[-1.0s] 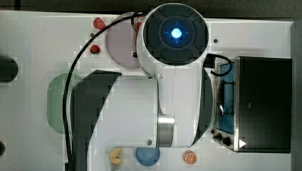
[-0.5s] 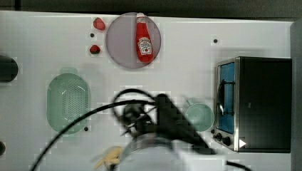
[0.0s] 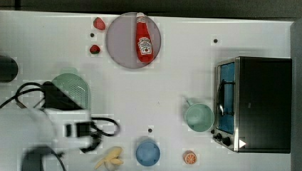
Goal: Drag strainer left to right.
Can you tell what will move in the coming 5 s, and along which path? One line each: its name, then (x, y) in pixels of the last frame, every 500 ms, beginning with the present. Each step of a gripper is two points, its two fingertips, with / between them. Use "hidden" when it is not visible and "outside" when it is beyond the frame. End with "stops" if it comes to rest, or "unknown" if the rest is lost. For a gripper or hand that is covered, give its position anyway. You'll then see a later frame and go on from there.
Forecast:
green oval strainer: (69, 103) (69, 103) (69, 103) (69, 103) (70, 106) (76, 106) (95, 105) (114, 103) (129, 102) (144, 101) (155, 102)
gripper: (93, 133)/(69, 112) (62, 134)/(49, 113) (58, 120)/(55, 97) (66, 121)/(66, 101) (80, 122)/(79, 103) (90, 118)/(90, 100) (102, 112)/(103, 93) (125, 112)/(126, 93) (145, 107)/(146, 88) (162, 108)/(163, 89) (168, 109)/(169, 91)

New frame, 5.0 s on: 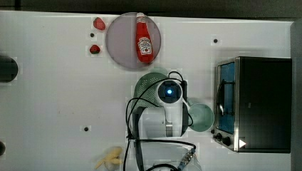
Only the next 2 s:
green oval strainer: (154, 102) (160, 103) stops
gripper: (167, 109)/(168, 91) (172, 110)/(173, 91) (170, 109)/(164, 86) (173, 126)/(156, 95) (171, 155)/(151, 124)

